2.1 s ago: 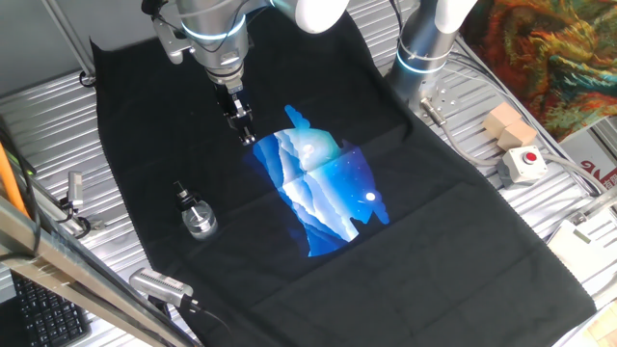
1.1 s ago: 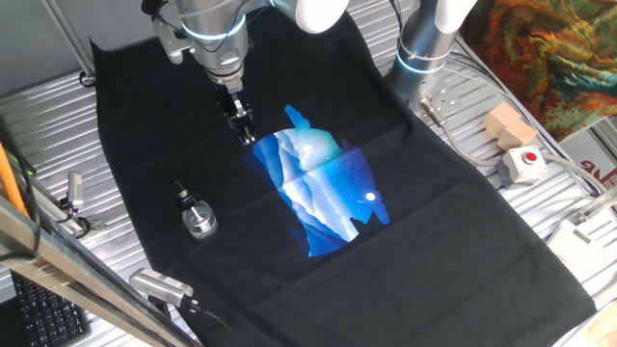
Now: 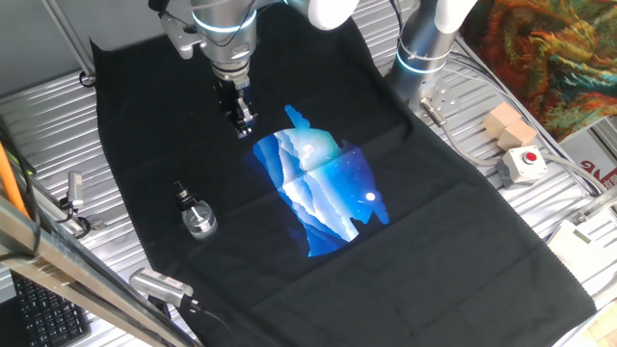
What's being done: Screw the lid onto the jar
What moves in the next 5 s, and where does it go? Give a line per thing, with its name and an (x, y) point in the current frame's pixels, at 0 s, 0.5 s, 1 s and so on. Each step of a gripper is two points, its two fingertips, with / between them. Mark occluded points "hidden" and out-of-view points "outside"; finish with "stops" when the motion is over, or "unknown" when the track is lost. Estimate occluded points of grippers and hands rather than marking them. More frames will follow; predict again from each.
gripper: (240, 135)/(233, 126) (237, 130)/(237, 130) (237, 131)/(237, 131) (240, 129)/(240, 129) (240, 129)/(240, 129) (238, 129)/(238, 129) (205, 136)/(205, 136) (179, 138)/(179, 138) (167, 147)/(167, 147) (153, 157)/(153, 157) (154, 157)/(154, 157)

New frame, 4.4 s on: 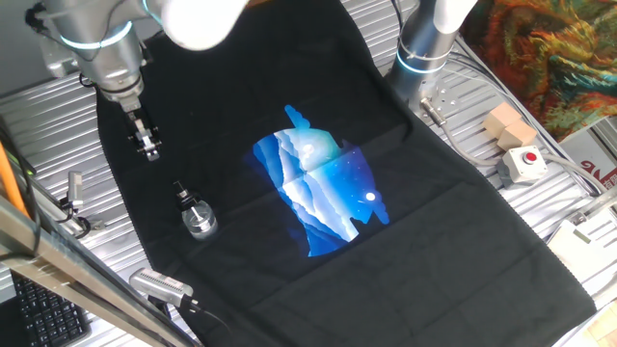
gripper: (153, 157)/(153, 157) (155, 157)/(155, 157) (154, 158)/(154, 158) (154, 158)/(154, 158) (154, 158)/(154, 158) (154, 158)/(154, 158) (153, 159)/(153, 159) (155, 159)/(155, 159) (156, 165)/(154, 162) stops

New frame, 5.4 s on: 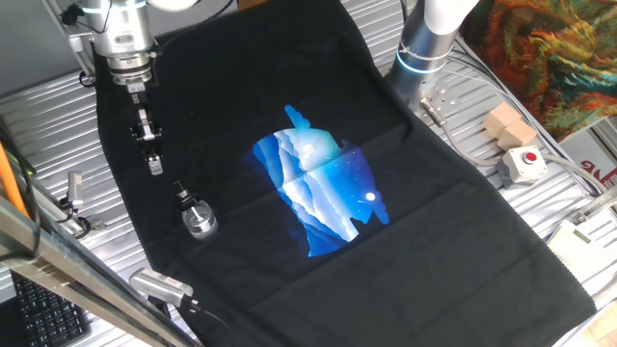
gripper: (157, 173)/(156, 169) (159, 176)/(157, 172) (160, 178)/(158, 171) (162, 181)/(159, 174) (165, 183)/(162, 175) (169, 185)/(167, 177) (172, 185)/(170, 177) stops

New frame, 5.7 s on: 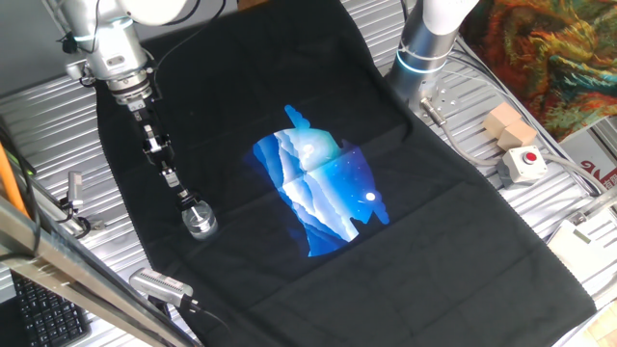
gripper: (174, 183)/(173, 178) (175, 184)/(173, 177) (175, 184)/(173, 177) (176, 185)/(174, 178) (177, 187)/(175, 180) (178, 188)/(176, 181) (179, 189)/(177, 183) (180, 192)/(178, 185) stops

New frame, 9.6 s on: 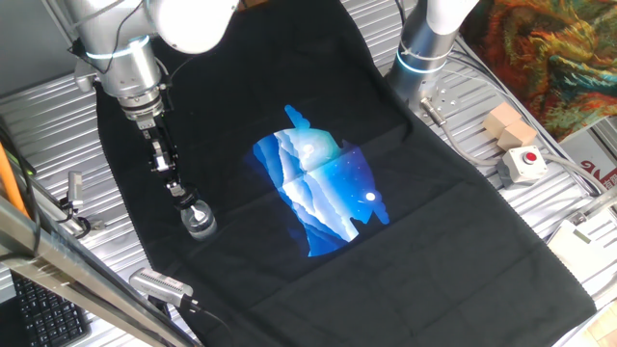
black pump lid: (185, 198) (186, 199) (188, 200) (188, 201) (189, 202) (190, 203) (190, 204) stops
gripper: (178, 193)/(177, 186) (180, 197)/(179, 190) (181, 197)/(180, 190) (181, 197)/(180, 189) (184, 200)/(183, 191) (184, 201)/(183, 193) (184, 202)/(182, 193) (184, 204)/(182, 195) (186, 206)/(184, 196) stops

